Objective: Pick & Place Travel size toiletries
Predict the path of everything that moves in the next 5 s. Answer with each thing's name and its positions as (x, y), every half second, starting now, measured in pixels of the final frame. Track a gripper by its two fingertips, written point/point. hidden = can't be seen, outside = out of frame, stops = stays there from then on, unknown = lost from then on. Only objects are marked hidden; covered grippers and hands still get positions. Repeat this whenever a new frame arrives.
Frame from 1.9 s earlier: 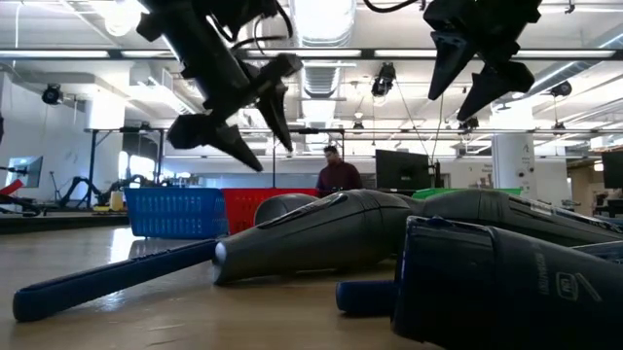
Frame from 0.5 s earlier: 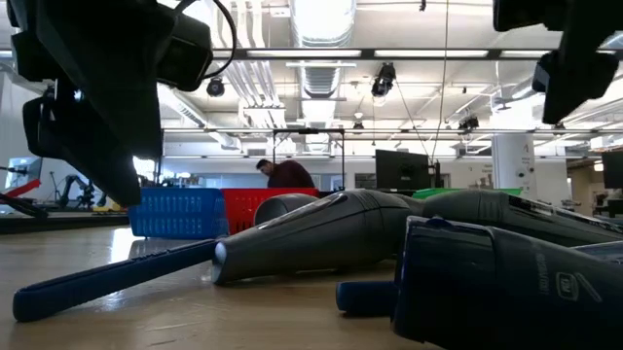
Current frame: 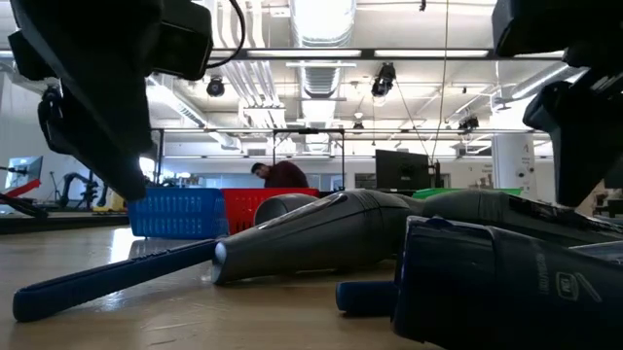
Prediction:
gray travel-size bottle: (521, 224) (516, 224) (480, 128) (444, 32) (394, 0) hidden hidden (319, 24) (248, 144) (202, 217) (194, 219)
blue disposable razor: (438, 297) (375, 287) stops
robot's left gripper: (137, 197)/(144, 157) (124, 205)/(106, 179) (150, 173)/(119, 149) outside/(248, 2) outside outside outside outside (291, 30)/(287, 38) (264, 74)/(262, 76) (204, 172)/(184, 173)
robot's right gripper: outside/(564, 205) (589, 298)/(546, 276) (593, 216)/(565, 225) (473, 15)/(468, 70) outside/(409, 27) outside outside outside/(402, 3) outside outside/(537, 32) (536, 12)/(542, 68)

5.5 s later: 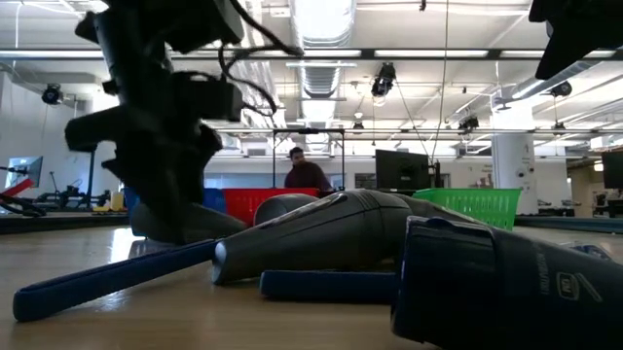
gray travel-size bottle: (186, 222) (172, 193) (172, 139) (182, 132) (173, 197) (170, 217) stops
gray travel-size bottle: (428, 222) (428, 222) (428, 222) (428, 222) (428, 222) (428, 222) (428, 222) (434, 219) (364, 95) hidden hidden
robot's left gripper: (195, 217)/(174, 226) (177, 237)/(155, 243) (159, 175)/(159, 163) (184, 142)/(210, 129) (151, 205)/(192, 195) (197, 149)/(236, 124) (180, 122)/(205, 87) (154, 130)/(151, 108) (200, 101)/(172, 78) (264, 9)/outside outside
robot's right gripper: (535, 24)/(541, 79) (528, 26)/(536, 79) (520, 20)/(528, 73) (490, 18)/(499, 64) (483, 47)/(493, 87) (509, 150)/(492, 180) (445, 203)/(426, 213) (415, 261)/(408, 254) (335, 92)/(347, 121) outside outside

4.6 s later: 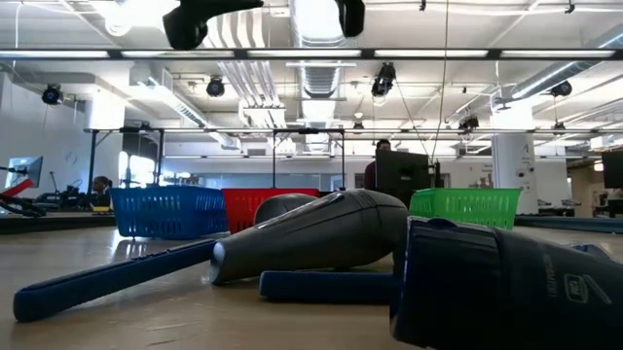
gray travel-size bottle: hidden hidden hidden hidden (239, 47) (189, 143) (188, 204) (188, 216) stops
robot's left gripper: (262, 4)/outside outside outside outside (252, 57)/(264, 33) (166, 174)/(185, 166) (178, 192)/(212, 178) (193, 130)/(214, 94) (249, 184)/(291, 164) (263, 238)/(309, 241) (277, 243)/(294, 249)
robot's right gripper: outside outside outside outside outside outside/(346, 16) outside/(347, 28) (403, 62)/(423, 101) (468, 78)/(479, 116) (503, 70)/(499, 110) (499, 66)/(494, 109)

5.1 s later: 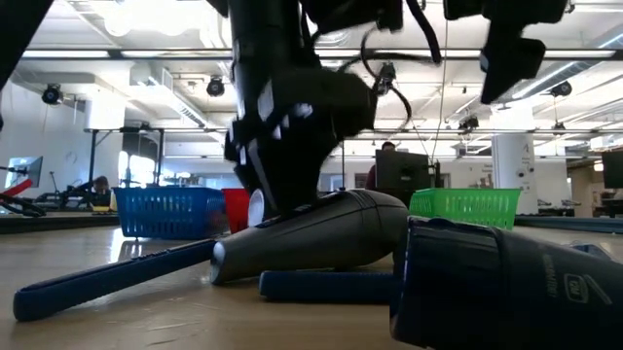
gray travel-size bottle: (291, 211) (286, 141) (281, 72) (276, 45) (258, 62) (187, 120) (180, 161) (197, 184) (185, 185) stops
gray travel-size bottle: (315, 236) (315, 236) (315, 236) (315, 236) (315, 236) (315, 236) (315, 236) (315, 236) (315, 236) (306, 195) (297, 154)
blue disposable razor: (141, 272) (141, 272) (141, 272) (141, 272) (141, 272) (141, 272) (141, 272) (141, 272) (141, 272) (147, 269) (154, 265)
robot's left gripper: (279, 234)/(294, 239) (251, 90)/(256, 85) (261, 72)/(263, 69) (258, 75)/(261, 74) (255, 76)/(257, 76) (173, 132)/(183, 137) (169, 178)/(194, 170) (201, 146)/(229, 118) (275, 147)/(291, 109) (331, 232)/(375, 242) (316, 179)/(338, 177)
robot's right gripper: (490, 57)/(486, 104) outside/(407, 66) outside/(310, 66) (261, 1)/(279, 64) (265, 23)/(277, 62) (300, 37)/(328, 96) (357, 42)/(384, 91) (413, 42)/(434, 98) (492, 76)/(508, 130) (560, 61)/(561, 125) (566, 63)/(567, 122)

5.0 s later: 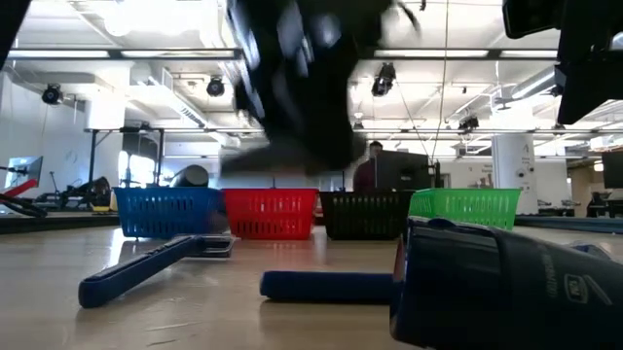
gray travel-size bottle: (172, 218) (172, 218) (172, 218) (172, 218) (172, 218) (169, 218) (154, 219) (153, 219) (151, 219) stops
gray travel-size bottle: (188, 216) (188, 216) (188, 216) (188, 216) (188, 216) (184, 216) (170, 217) (170, 217) (167, 217) stops
gray travel-size bottle: (185, 185) (185, 186) (185, 187) (184, 188) (183, 189) (177, 188) (153, 186) (151, 186) (147, 186) (143, 186) (141, 185)
gray travel-size bottle: (297, 154) (255, 156) (214, 158) (185, 160) (188, 160) (199, 163) (185, 174) (183, 174) (182, 175) (180, 176) (177, 181)
blue plastic basket: (171, 213) (171, 213) (171, 213) (171, 213) (171, 213) (168, 213) (155, 213) (154, 213) (152, 213) stops
robot's left gripper: (316, 179)/(338, 177) (202, 134)/(227, 132) (186, 170)/(215, 166) (184, 168)/(213, 163) (186, 170)/(216, 163) (201, 173)/(231, 165) (184, 182)/(214, 177) (180, 182)/(208, 180) (181, 181)/(208, 180) (175, 177)/(200, 176) (163, 173)/(187, 174)
robot's right gripper: (566, 63)/(567, 122) (521, 74)/(535, 127) (519, 76)/(534, 126) (523, 52)/(526, 115) (523, 55)/(531, 112) (523, 64)/(532, 122) (525, 73)/(533, 125) stops

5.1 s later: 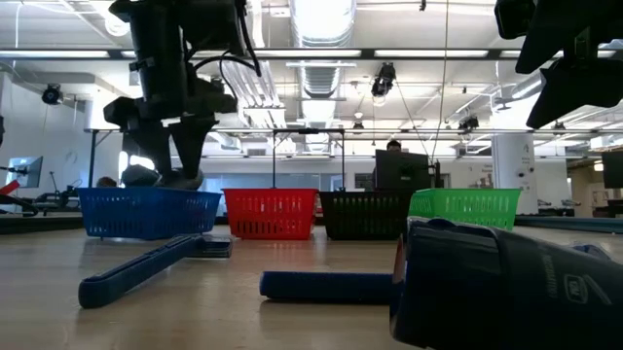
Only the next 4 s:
gray travel-size bottle: (148, 219) (148, 219) (148, 219) (148, 219) (158, 219) (174, 219) stops
gray travel-size bottle: (165, 217) (165, 217) (165, 217) (165, 217) (174, 217) (189, 217) stops
gray travel-size bottle: (140, 185) (140, 185) (140, 185) (140, 185) (152, 184) (171, 183) stops
gray travel-size bottle: (176, 183) (177, 182) (177, 182) (177, 182) (188, 183) (206, 184) stops
blue plastic basket: (149, 213) (149, 213) (149, 213) (149, 213) (158, 213) (173, 213) stops
robot's left gripper: (163, 173)/(188, 174) (177, 138)/(197, 140) (109, 120)/(133, 130) (75, 147)/(76, 147) (96, 192)/(97, 192) (131, 196)/(132, 196) (125, 142)/(131, 141) (136, 98)/(138, 86) (82, 98)/(67, 84)
robot's right gripper: (521, 75)/(531, 127) (523, 73)/(533, 128) (531, 79)/(541, 132) (533, 79)/(539, 132) (534, 78)/(541, 132) (529, 80)/(538, 133) (603, 58)/(589, 130) outside outside

